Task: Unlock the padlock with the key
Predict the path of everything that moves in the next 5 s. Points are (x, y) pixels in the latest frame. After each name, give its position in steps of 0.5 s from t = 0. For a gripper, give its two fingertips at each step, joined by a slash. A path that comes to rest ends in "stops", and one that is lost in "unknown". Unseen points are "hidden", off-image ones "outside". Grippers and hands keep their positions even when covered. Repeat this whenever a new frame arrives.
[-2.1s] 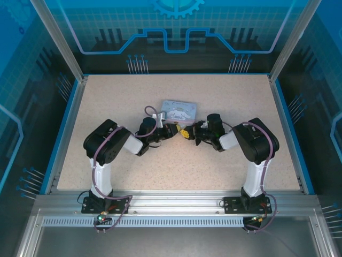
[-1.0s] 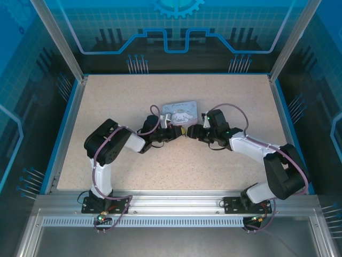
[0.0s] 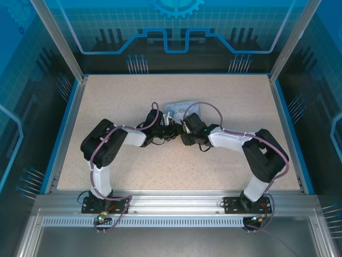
robot's left gripper: (185, 133)/(186, 132) (185, 133)/(186, 132) (185, 133)/(186, 133) (183, 137)/(187, 135) (176, 143)/(184, 139) (171, 138)/(180, 133) (161, 121)/(169, 114) stops
robot's right gripper: (185, 138)/(191, 135) (187, 137)/(188, 136) (185, 136)/(189, 136) (187, 131)/(195, 132) (187, 129)/(194, 131) (184, 118)/(192, 120) (183, 128)/(191, 129) (180, 129)/(186, 129) (180, 131)/(186, 131) stops

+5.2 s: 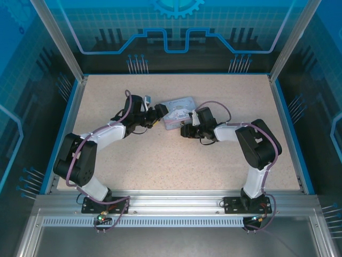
robot's left gripper: (160, 119)/(168, 112) (160, 119)/(168, 111) (160, 118)/(168, 111) (159, 118)/(167, 111) (159, 116)/(168, 109) (157, 113)/(166, 105) (157, 114)/(166, 106) (157, 113)/(165, 105) (152, 116)/(164, 111) (154, 121)/(167, 119) (156, 120)/(169, 119)
robot's right gripper: (181, 132)/(185, 133) (183, 132)/(184, 133) (183, 132)/(184, 132) (183, 132)/(184, 132) (180, 131)/(185, 132) (175, 128)/(180, 129) (176, 128)/(179, 128) (176, 129)/(177, 129) (181, 131)/(181, 131) (184, 130)/(184, 130) (184, 128)/(184, 128)

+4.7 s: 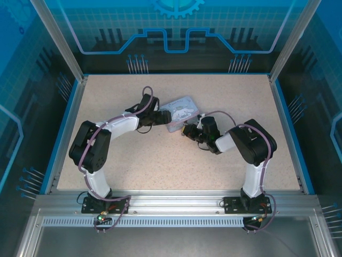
light blue cartoon tin box: (181, 114) (182, 113) (183, 112) (185, 111) (187, 110) (189, 110) (190, 110) (193, 111) (195, 111) (198, 111) (200, 110)
small blue padlock: (185, 127) (188, 125) (191, 122) (194, 121) (196, 121) (198, 121) (199, 121) (201, 123) (202, 124) (204, 124) (207, 121)
small metal key: (183, 133) (185, 130) (189, 127) (191, 127) (193, 127) (195, 127) (195, 127) (198, 129) (199, 129) (200, 130) (203, 127)
robot's left gripper: (154, 121)/(168, 119) (157, 120)/(169, 119) (162, 120)/(172, 119) (163, 119)/(173, 119) (161, 124)/(171, 123) (159, 128)/(169, 127) (157, 129)/(168, 128) (159, 123)/(171, 122) (169, 113)/(181, 113) (172, 116)/(186, 117) (176, 115)/(188, 117)
robot's right gripper: (183, 130)/(184, 130) (185, 126)/(186, 127) (192, 123)/(192, 123) (194, 123)/(194, 123) (197, 122)/(197, 122) (197, 122)/(198, 123) (199, 124)/(199, 124) (201, 125)/(201, 126) (202, 126)/(202, 127) (203, 126)/(203, 127) (207, 122)/(208, 123)

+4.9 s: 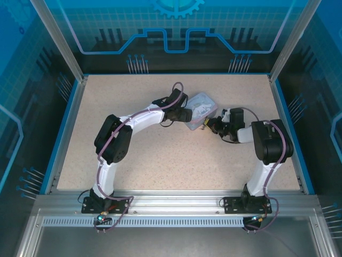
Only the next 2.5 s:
small blue padlock: (206, 122) (209, 118) (216, 121) (220, 124) stops
small metal key: (203, 128) (206, 124) (212, 126) (216, 127) stops
robot's left gripper: (175, 115)/(187, 117) (179, 114)/(191, 116) (179, 114)/(191, 116) (173, 116)/(190, 118) (140, 105)/(160, 105) (107, 128)/(127, 127)
robot's right gripper: (206, 124)/(206, 124) (210, 118)/(210, 118) (218, 121)/(218, 121) (219, 120)/(229, 129) (237, 110)/(254, 118) (229, 121)/(248, 123)

